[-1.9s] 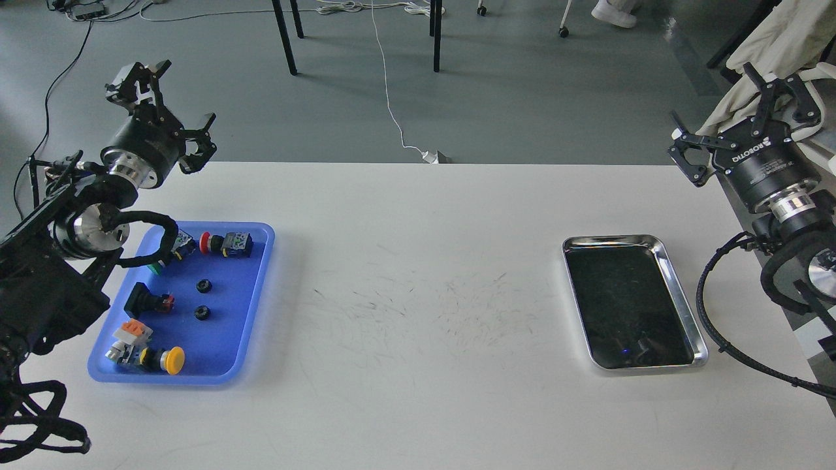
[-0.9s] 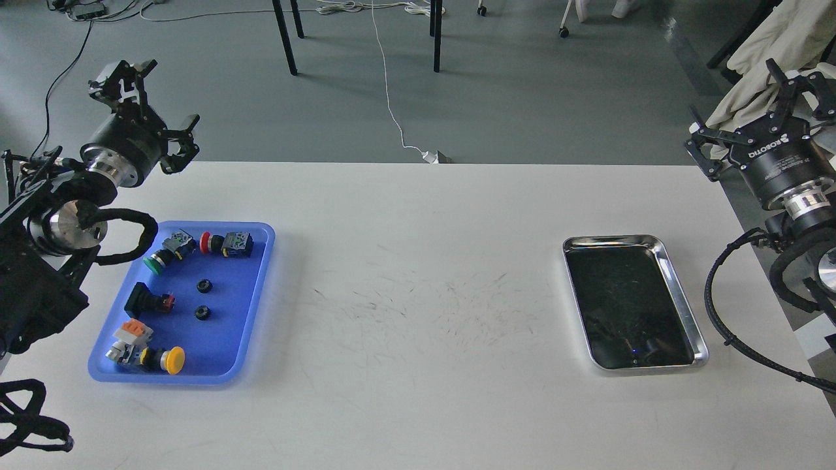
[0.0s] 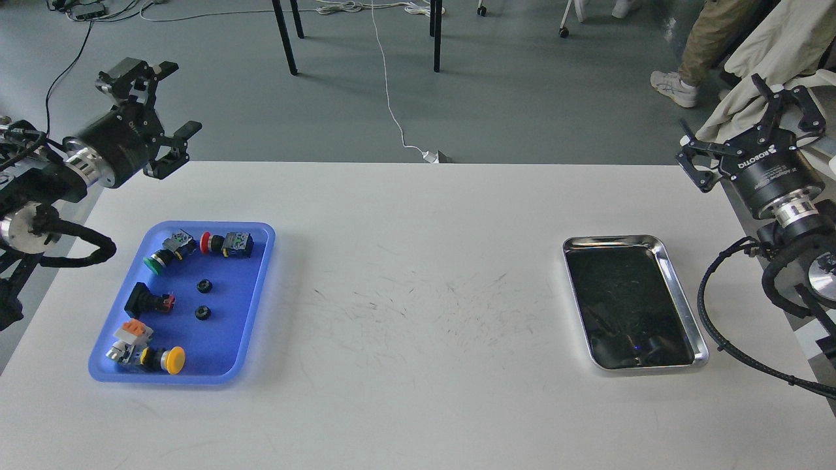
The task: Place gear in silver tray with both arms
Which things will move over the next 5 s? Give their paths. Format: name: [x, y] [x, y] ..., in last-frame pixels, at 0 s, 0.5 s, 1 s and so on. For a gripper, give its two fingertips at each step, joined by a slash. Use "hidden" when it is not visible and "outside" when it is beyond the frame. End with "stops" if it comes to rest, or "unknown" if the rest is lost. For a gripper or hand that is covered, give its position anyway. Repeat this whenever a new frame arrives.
robot's left gripper: [172, 68]/[194, 123] [209, 131]/[193, 169] [229, 209]/[187, 210] [240, 268]/[196, 251] [232, 274]/[188, 257] [216, 286]/[174, 271] [216, 287]/[179, 274] [213, 285]/[200, 280] [211, 274]/[204, 272] [276, 213]/[270, 209] [445, 258]/[439, 253]

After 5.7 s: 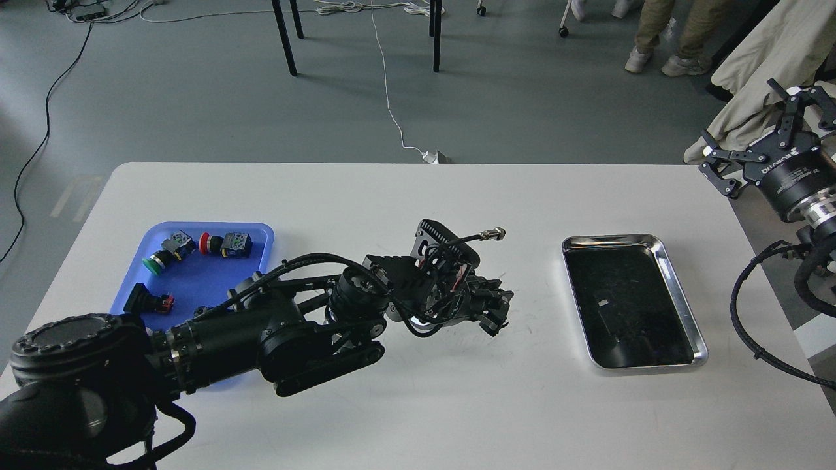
robot's left gripper: [511, 298]/[504, 292] [481, 283]/[474, 279] [487, 321]/[480, 315] [507, 335]/[470, 303] [535, 199]/[486, 190] [297, 48]/[286, 97] [238, 61]/[245, 114] [237, 58]/[244, 112] [236, 55]/[243, 109] stops
robot's right gripper: [770, 82]/[707, 128] [770, 78]/[706, 124] [768, 78]/[704, 124] [767, 77]/[703, 124] [720, 69]/[665, 121] [566, 89]/[558, 147] [458, 254]/[499, 263] [449, 314]/[493, 304] [444, 328]/[483, 316] [467, 329]/[487, 321] [474, 325]/[482, 322]

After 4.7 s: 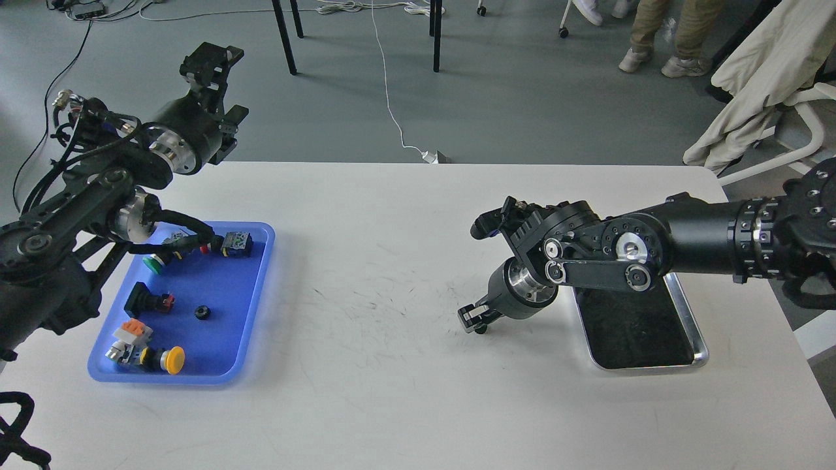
small black gear: [481, 328] [488, 308] [569, 252] [631, 256] [625, 285] [619, 289] stops
robot's left gripper: [232, 51]/[240, 105] [231, 50]/[239, 104] [233, 47]/[241, 102] [239, 46]/[247, 100] [240, 46]/[247, 101] [241, 38]/[248, 94] [239, 37]/[246, 93] [207, 164]/[175, 190] [223, 287]/[181, 264] [224, 318]/[186, 293] [221, 315]/[198, 301]
robot's right gripper: [470, 324]/[482, 319] [479, 325]/[480, 324] [561, 213]/[562, 213] [635, 266]/[637, 266] [603, 279]/[647, 284] [617, 167]/[659, 186] outside/[710, 21] [778, 57]/[719, 111] [764, 64]/[707, 117] stops

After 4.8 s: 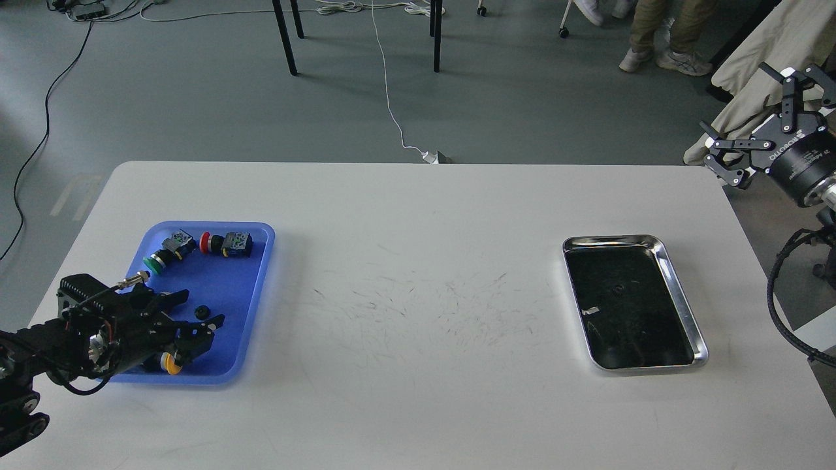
small black gear: [202, 312] [202, 312] hidden hidden hidden hidden [504, 325] stops
robot's left gripper: [221, 317]/[192, 299] [213, 311]/[209, 308] [214, 250]/[212, 249] [407, 236]/[405, 234] [543, 306]/[540, 303] [515, 320]/[512, 317] [520, 333]/[497, 312] [527, 278]/[484, 257] [369, 97]/[349, 130] [218, 73]/[241, 124] [204, 70]/[230, 122]
robot's right gripper: [762, 66]/[705, 118] [764, 61]/[707, 114] [769, 56]/[710, 109] [795, 65]/[735, 116] [793, 64]/[734, 116] [795, 63]/[736, 115] [799, 61]/[739, 113] [777, 46]/[719, 101] [594, 95]/[589, 153] [469, 239]/[514, 243] [479, 308]/[523, 292]

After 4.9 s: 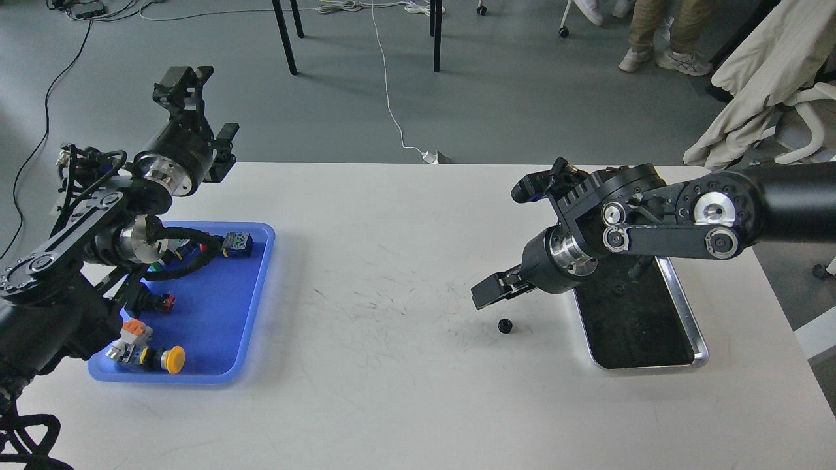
small black gear: [504, 325] [504, 325] [504, 325] [503, 329] [508, 301] [603, 257] [638, 322] [633, 327] stops
robot's left gripper: [204, 71]/[231, 122] [205, 70]/[230, 122] [205, 70]/[231, 121] [203, 69]/[229, 120] [203, 68]/[229, 120] [206, 69]/[232, 120] [208, 68]/[233, 119] [207, 68]/[232, 120] [207, 65]/[232, 117] [202, 54]/[227, 107] [197, 49]/[223, 101]
robot's right gripper: [477, 302]/[523, 287] [478, 326]/[519, 311] [483, 335]/[514, 322] [506, 330]/[507, 330] [510, 307]/[511, 307] [610, 251]/[611, 251] [636, 332]/[637, 332] [629, 325]/[630, 325] [597, 309]/[644, 308] [619, 93]/[648, 130] outside/[700, 59]

